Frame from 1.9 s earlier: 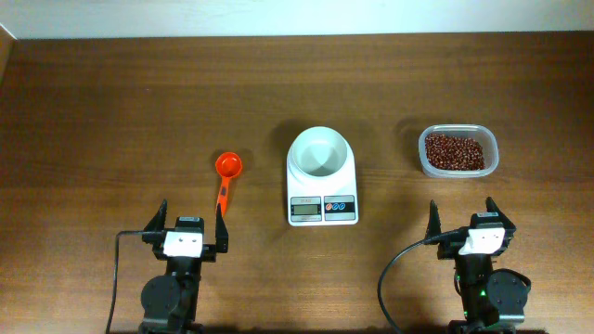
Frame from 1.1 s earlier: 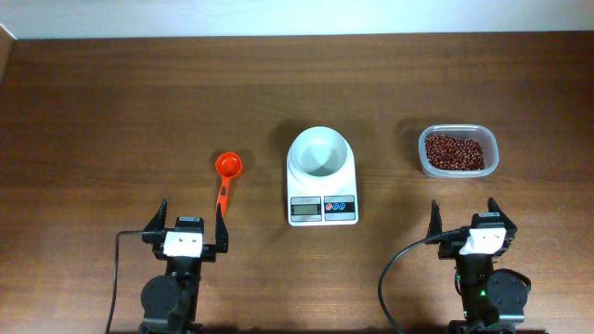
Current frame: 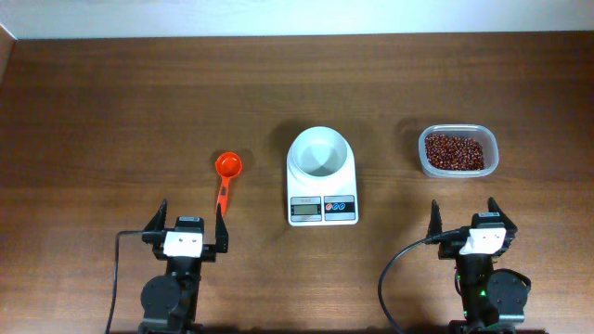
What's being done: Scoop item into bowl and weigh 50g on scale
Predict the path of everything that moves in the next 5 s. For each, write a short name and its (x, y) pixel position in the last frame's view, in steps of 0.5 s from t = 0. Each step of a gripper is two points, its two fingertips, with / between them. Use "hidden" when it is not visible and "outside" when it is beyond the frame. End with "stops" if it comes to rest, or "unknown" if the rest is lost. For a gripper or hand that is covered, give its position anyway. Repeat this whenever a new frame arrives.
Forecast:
robot's left gripper: (167, 202)/(218, 205) (167, 202)/(218, 205) (167, 202)/(218, 205) (167, 202)/(218, 205) (167, 202)/(217, 205) (167, 202)/(217, 205) (167, 202)/(217, 205) (163, 203)/(214, 204) (195, 175)/(242, 175) (213, 190)/(228, 190) (215, 174)/(233, 174)

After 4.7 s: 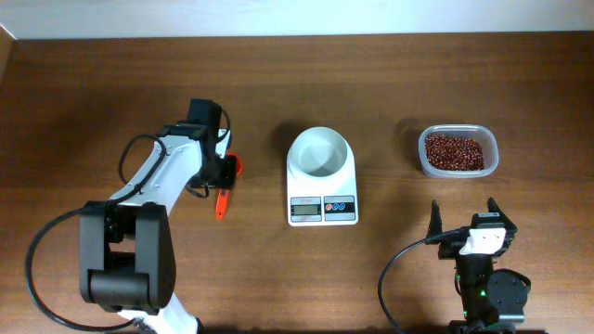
orange measuring scoop: (226, 178) (226, 175) (226, 170) (230, 161) (232, 159) (233, 153) (233, 158) hidden hidden (221, 154) (221, 154)
robot's left gripper: (212, 184)/(230, 184) (211, 189)/(234, 190) (220, 170)/(234, 169) (208, 162)/(234, 159) (216, 176)/(233, 170) (229, 174)/(251, 162) (217, 165)/(238, 145) (214, 162)/(240, 156) (234, 160)/(235, 160) (240, 112)/(240, 112) (221, 136)/(221, 136)

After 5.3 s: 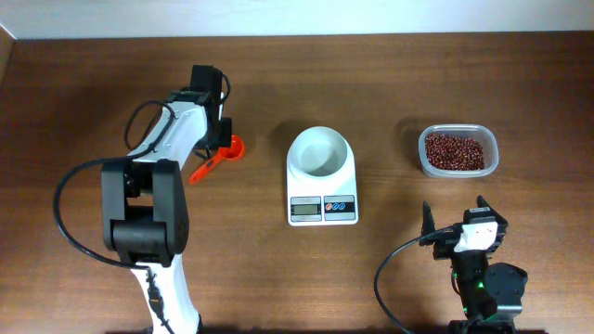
orange measuring scoop: (222, 155) (224, 159) (226, 157) (228, 155) (228, 155) (228, 155) (230, 150) (259, 91) (311, 98) (336, 105) (337, 105)
robot's left gripper: (211, 144)/(211, 144) (211, 162)/(211, 162) (217, 154)/(219, 154) (214, 160)/(215, 160) (211, 143)/(230, 148) (222, 159)/(238, 163) (228, 158)/(234, 159) (268, 98)/(270, 92) (320, 113)/(322, 107) (344, 119)/(347, 113) (344, 117)/(346, 111)
robot's right gripper: (426, 204)/(476, 198) (426, 204)/(476, 198) (426, 204)/(476, 198) (426, 204)/(476, 198) (426, 204)/(476, 198) (426, 204)/(475, 199) (425, 204)/(474, 198) (423, 127)/(470, 120) (330, 120)/(358, 120) (327, 116)/(344, 119) (341, 120)/(341, 120)

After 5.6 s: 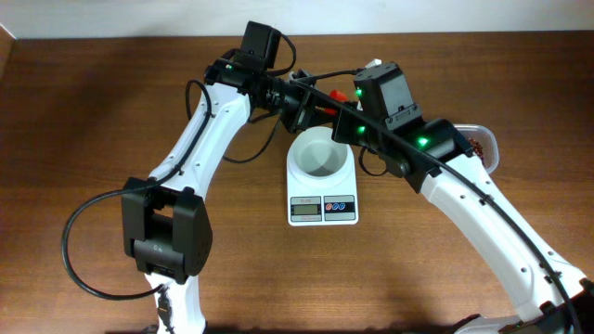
orange measuring scoop: (338, 106) (360, 109) (473, 123) (471, 139) (469, 145) stops
robot's left gripper: (343, 117)/(345, 110) (330, 120)/(354, 86) (286, 84)/(320, 83) (269, 93)/(309, 94) (269, 94)/(308, 96) (269, 94)/(308, 96) (269, 94)/(308, 96) (266, 94)/(306, 95) (264, 94)/(305, 95) (264, 94)/(305, 95) (281, 97)/(281, 97)
robot's right gripper: (340, 116)/(342, 116) (366, 115)/(366, 115) (477, 127)/(477, 127) (477, 140)/(477, 140) (466, 142)/(480, 144) (463, 140)/(483, 145) (464, 143)/(490, 149) (463, 145)/(491, 152) (459, 146)/(480, 152) (461, 148)/(474, 152) (467, 149)/(467, 149)

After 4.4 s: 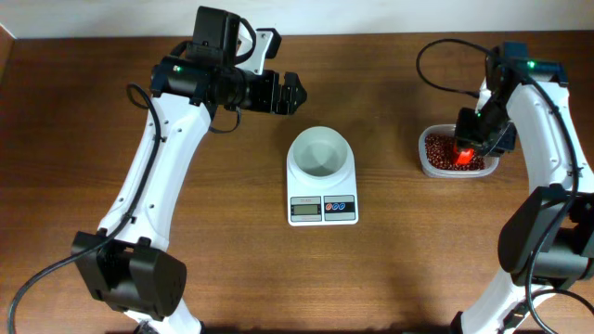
robot's left gripper: (264, 94)/(305, 95) (273, 94)/(294, 95) (298, 157)/(298, 157) (347, 202)/(347, 202) (330, 204)/(330, 204) (330, 207)/(330, 207) (332, 204)/(332, 204) (330, 205)/(330, 205) (328, 206)/(328, 206) (330, 205)/(330, 205) (330, 168)/(330, 168)

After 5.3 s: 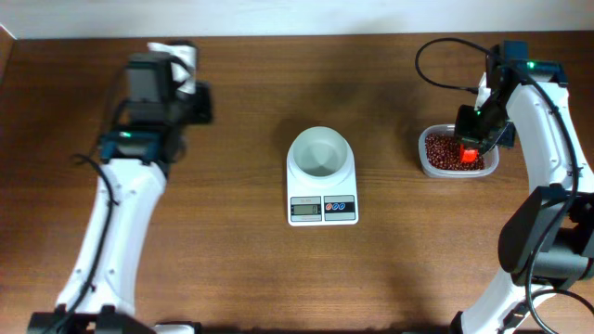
robot's left gripper: (207, 93)/(207, 93) (112, 91)/(112, 91) (144, 135)/(144, 135) (256, 173)/(256, 173) (271, 202)/(311, 210) (275, 208)/(320, 222) stops

